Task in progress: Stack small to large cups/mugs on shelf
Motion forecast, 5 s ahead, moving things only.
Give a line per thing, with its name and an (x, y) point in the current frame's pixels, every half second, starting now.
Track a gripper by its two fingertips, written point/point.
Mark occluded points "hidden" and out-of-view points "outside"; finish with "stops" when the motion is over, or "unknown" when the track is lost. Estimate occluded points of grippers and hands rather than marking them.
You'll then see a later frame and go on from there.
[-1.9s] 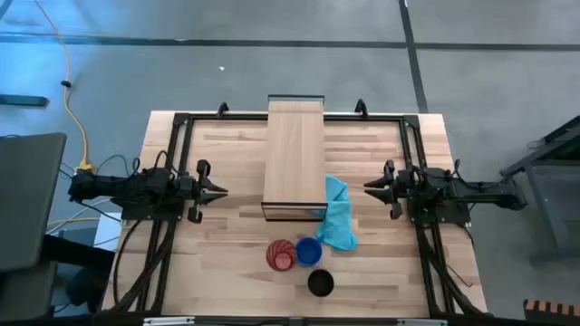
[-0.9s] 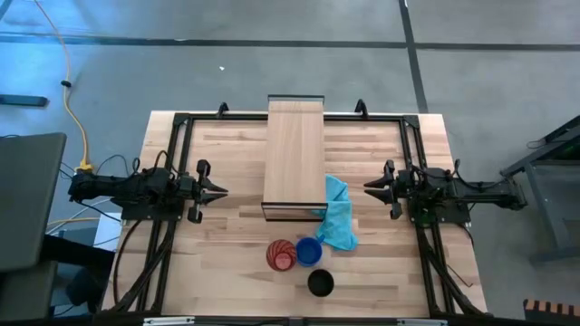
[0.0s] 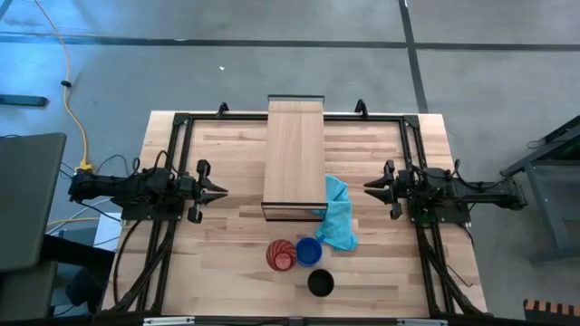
robot's right gripper: (364, 191)/(363, 186) (364, 191)/(363, 186) (364, 191)/(363, 186) (364, 191)/(363, 186) (364, 190)/(363, 186) (367, 180)/(365, 178) (364, 209)/(362, 206) (361, 224)/(358, 220) (338, 238)/(336, 233) (318, 246)/(317, 241) (322, 241)/(320, 236)

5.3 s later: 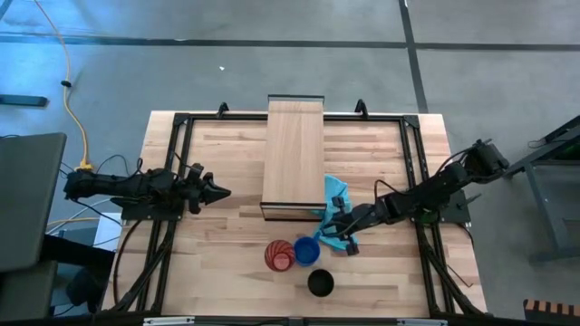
robot's right gripper: (320, 236)/(319, 231) (320, 236)/(319, 232) (321, 238)/(319, 233) (319, 242)/(318, 237) (317, 244)/(318, 239) (317, 255)/(319, 251) (315, 249)/(320, 245) (314, 249)/(322, 245) (313, 245)/(322, 242) (313, 250)/(321, 246) (315, 251)/(321, 248)

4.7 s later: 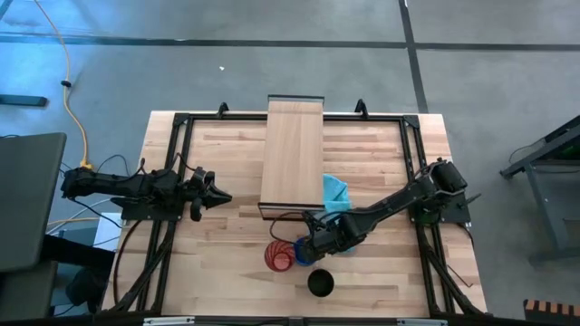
blue mug: (306, 251) (307, 251) (308, 252) (309, 252) (311, 247) (310, 225) (305, 192) (301, 180) (297, 180) stops
robot's right gripper: (314, 252)/(322, 248) (316, 250)/(320, 249) (317, 250)/(317, 250) (322, 245)/(322, 245) (327, 243)/(327, 243) (328, 219)/(328, 219) (319, 185)/(319, 185) (309, 167)/(309, 167) (306, 173)/(306, 173) stops

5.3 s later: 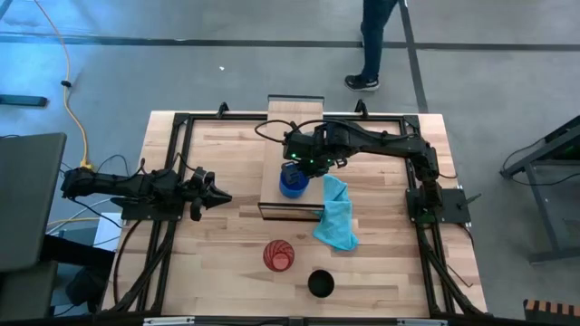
robot's right gripper: (305, 175)/(306, 175) (305, 177)/(308, 176) (299, 177)/(306, 175) (304, 176)/(312, 172) (298, 173)/(303, 166) (297, 176)/(297, 167) (291, 171)/(291, 162) (292, 169)/(291, 160) (292, 173)/(291, 165) (294, 166)/(295, 165) (300, 167)/(300, 167)

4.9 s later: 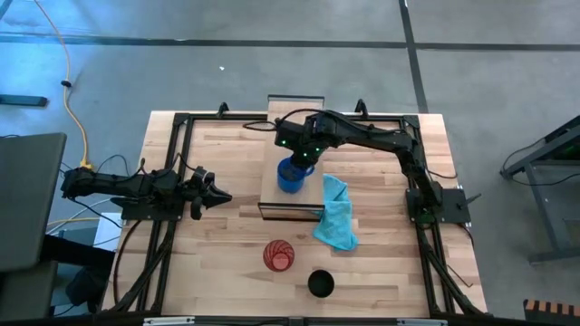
robot's right gripper: (298, 166)/(298, 166) (304, 170)/(304, 170) (304, 172)/(304, 172) (304, 174)/(304, 174) (303, 177)/(305, 176) (302, 177)/(307, 174) (301, 177)/(307, 174) (301, 179)/(306, 176) (301, 178)/(307, 175) (300, 173)/(305, 170) (308, 165)/(314, 162)

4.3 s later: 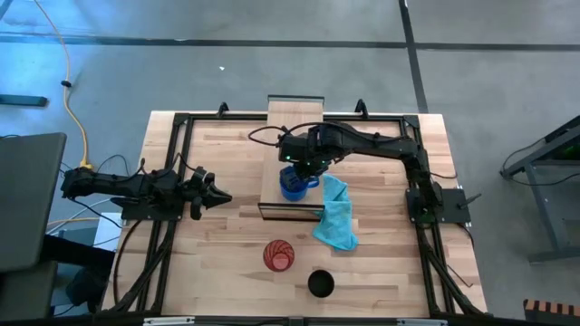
robot's left gripper: (232, 199)/(232, 200) (232, 199)/(232, 200) (232, 198)/(232, 199) (225, 187)/(225, 188) (223, 197)/(222, 198) (220, 205)/(218, 206) (222, 210)/(221, 212) (252, 229)/(251, 231) (254, 235)/(253, 237) (246, 235)/(245, 237) (243, 231)/(242, 233)
robot's right gripper: (302, 175)/(307, 172) (303, 169)/(308, 166) (330, 157)/(333, 153) (386, 163)/(385, 157) (386, 200)/(384, 193) (361, 245)/(361, 239) (347, 238)/(347, 232) (355, 216)/(356, 210) (350, 249)/(351, 243) (336, 269)/(338, 264) (327, 276)/(331, 271)

